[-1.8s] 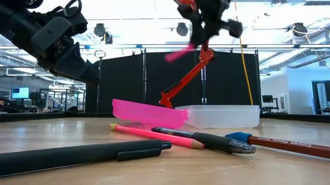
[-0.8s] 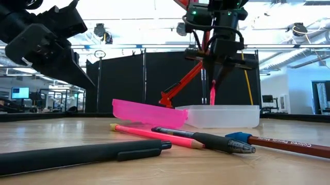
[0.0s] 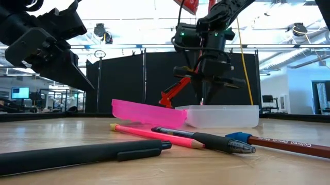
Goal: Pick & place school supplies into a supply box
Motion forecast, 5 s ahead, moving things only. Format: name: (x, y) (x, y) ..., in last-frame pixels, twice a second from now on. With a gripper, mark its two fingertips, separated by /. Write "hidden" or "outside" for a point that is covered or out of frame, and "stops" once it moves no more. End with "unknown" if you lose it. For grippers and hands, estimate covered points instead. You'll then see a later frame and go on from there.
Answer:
brown pencil with blue eraser: (285, 145) (285, 145) (285, 145) (285, 145) (285, 145) (285, 145) (285, 145) (285, 139) (284, 137) (285, 141) (230, 24)
robot's left gripper: (95, 90)/(94, 91) (95, 90)/(94, 90) (110, 68)/(110, 68) (101, 18)/(100, 16) (104, 20)/(103, 18) (113, 29)/(113, 28) (112, 30)/(111, 28) (112, 32)/(111, 31) stops
robot's right gripper: (203, 113)/(199, 112) (201, 99)/(195, 97) (202, 15)/(201, 16) (242, 26)/(242, 26) (253, 33)/(253, 33) (227, 42)/(227, 42) (239, 87)/(245, 94) (255, 154)/(256, 146) (264, 167)/(256, 160) (276, 174)/(274, 172) (182, 20)/(183, 21)

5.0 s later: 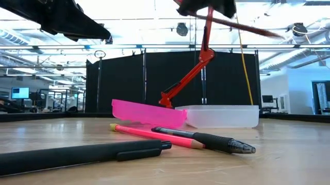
brown pencil with blue eraser: (230, 24) (201, 78) (214, 99) hidden hidden hidden hidden hidden hidden hidden hidden
robot's left gripper: (111, 34)/(111, 33) (110, 37)/(110, 36) (110, 40)/(109, 39) (110, 40)/(109, 39) (111, 41)/(110, 40) (111, 42)/(110, 41) (112, 47)/(112, 46) (115, 50)/(115, 50) (118, 52)/(118, 52) (127, 46)/(125, 45) (126, 93)/(91, 100)
robot's right gripper: (182, 20)/(183, 21) (182, 71)/(183, 72) (193, 93)/(194, 94) (203, 109)/(204, 109) (202, 109)/(208, 112) (199, 102)/(208, 107) (211, 48)/(211, 51) (236, 54)/(236, 54) (244, 56)/(243, 56) (245, 48)/(245, 48) (245, 45)/(245, 45)

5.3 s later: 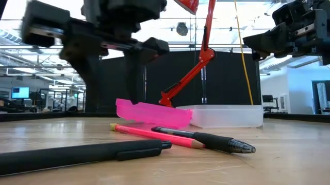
pink pencil with yellow eraser: (157, 136) (157, 136) (157, 136) (156, 137) (147, 140) (192, 133) (227, 128) stops
clear gel pen with black grip: (204, 140) (204, 140) (204, 140) (204, 140) (204, 140) (198, 141) (193, 142) stops
robot's left gripper: (136, 103)/(103, 106) (142, 105)/(119, 108) (128, 127)/(106, 133) (125, 131)/(103, 134) (113, 146)/(109, 147) (144, 92)/(143, 92) (179, 56)/(179, 56) (176, 60)/(173, 60) (134, 7)/(134, 7) (112, 31)/(111, 29) (111, 42)/(110, 41)
robot's right gripper: (245, 47)/(245, 47) (245, 52)/(245, 52) (245, 54)/(245, 54) (245, 54)/(245, 54) (245, 54)/(245, 54) (246, 57)/(246, 57) (246, 59)/(246, 59) (246, 60)/(246, 60) (249, 55)/(249, 55) (226, 52)/(226, 52) (180, 85)/(180, 85)

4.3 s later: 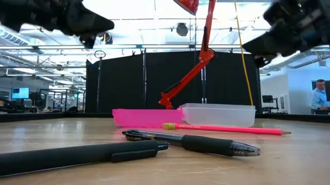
pink pencil with yellow eraser: (227, 128) (227, 128) (227, 128) (225, 128) (220, 128) (215, 128) (250, 92) (208, 45) (210, 91) hidden hidden
robot's left gripper: (116, 23)/(116, 23) (111, 42)/(110, 40) (106, 49)/(106, 47) stops
robot's right gripper: (244, 47)/(244, 47) (205, 79)/(205, 79) (172, 101)/(174, 102) (188, 120)/(190, 120) (183, 139)/(185, 137) (195, 157)/(195, 157) (201, 107)/(201, 108) (181, 40)/(181, 40) (195, 86)/(196, 86) (203, 106)/(203, 106) (200, 105)/(205, 108)

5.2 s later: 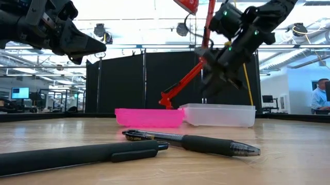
clear gel pen with black grip: (192, 142) (192, 142) (192, 142) (192, 142) (192, 142) (192, 142) (192, 142) (192, 142) (192, 142) (192, 142) (183, 145)
matte black pen: (80, 155) (80, 155) (80, 155) (80, 155) (80, 155) (80, 155) (80, 155) (80, 155) (80, 155) (80, 155) (76, 162)
robot's left gripper: (107, 47)/(106, 46) (107, 48)/(106, 47) (104, 63)/(103, 62) (101, 66)/(101, 64) (94, 52)/(94, 49) (111, 49)/(111, 46) (146, 93)/(143, 94) (181, 91)/(155, 91) (220, 95)/(198, 93) (227, 166)/outside outside
robot's right gripper: (198, 98)/(204, 102) (221, 60)/(217, 64) (228, 41)/(224, 42) (228, 37)/(225, 39) (225, 20)/(223, 23) (225, 20)/(223, 22) (227, 27)/(224, 30) (229, 35)/(226, 38) (231, 43)/(228, 45) (232, 46)/(229, 48) (231, 46)/(229, 48)

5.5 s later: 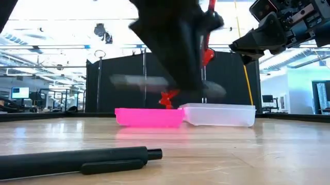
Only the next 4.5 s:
clear gel pen with black grip: (168, 85) (167, 80) (193, 80) hidden hidden hidden hidden hidden hidden (216, 98)
robot's left gripper: (187, 103)/(183, 104) (159, 81)/(153, 81) (176, 84)/(173, 85) (198, 78)/(198, 78) (183, 57)/(183, 57) (148, 34)/(148, 34) (115, 49)/(114, 49) (108, 63)/(107, 62) stops
robot's right gripper: (231, 45)/(229, 47) (232, 47)/(230, 50) (231, 48)/(228, 50) (237, 65)/(235, 66) (244, 78)/(242, 79) (227, 75)/(227, 75) (213, 92)/(213, 92) (216, 101)/(216, 102) (221, 130)/(221, 126) (215, 110)/(215, 110)

